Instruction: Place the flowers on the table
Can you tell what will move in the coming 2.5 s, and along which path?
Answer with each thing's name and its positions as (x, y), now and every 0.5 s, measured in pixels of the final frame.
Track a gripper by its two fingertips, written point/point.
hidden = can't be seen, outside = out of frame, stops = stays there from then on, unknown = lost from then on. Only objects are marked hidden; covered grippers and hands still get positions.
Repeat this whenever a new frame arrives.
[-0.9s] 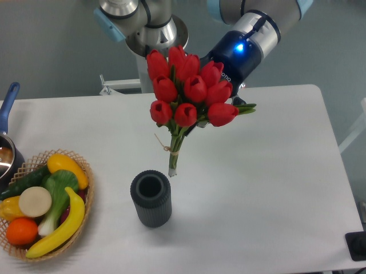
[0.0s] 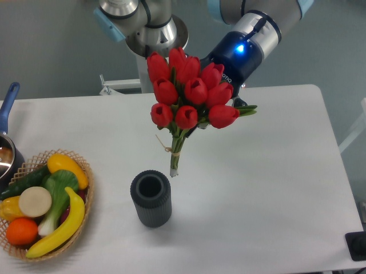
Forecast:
red tulip bouquet: (193, 102) (209, 113) (238, 117) (249, 133) (246, 157) (242, 178)
gripper: (187, 136)/(164, 117) (208, 146)/(185, 131) (243, 132)/(219, 126) (269, 125)/(247, 124) (266, 135)/(247, 134) (266, 148)/(249, 146)

